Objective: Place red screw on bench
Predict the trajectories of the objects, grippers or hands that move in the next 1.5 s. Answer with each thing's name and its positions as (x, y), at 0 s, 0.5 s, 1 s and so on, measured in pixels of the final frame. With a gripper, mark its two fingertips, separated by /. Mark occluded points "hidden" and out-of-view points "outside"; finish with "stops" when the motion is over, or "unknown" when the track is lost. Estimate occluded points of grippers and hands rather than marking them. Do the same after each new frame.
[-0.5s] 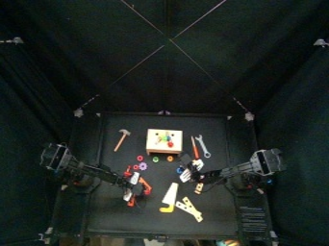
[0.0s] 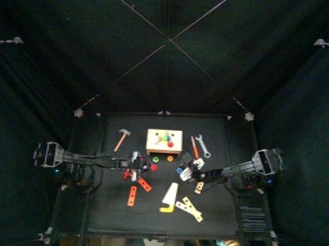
red toy screw: (153, 167) (155, 136) (156, 137) (157, 138)
robot's left gripper: (153, 163)/(153, 170) (155, 136)/(158, 142) (156, 138)/(159, 144) (156, 137)/(160, 145)

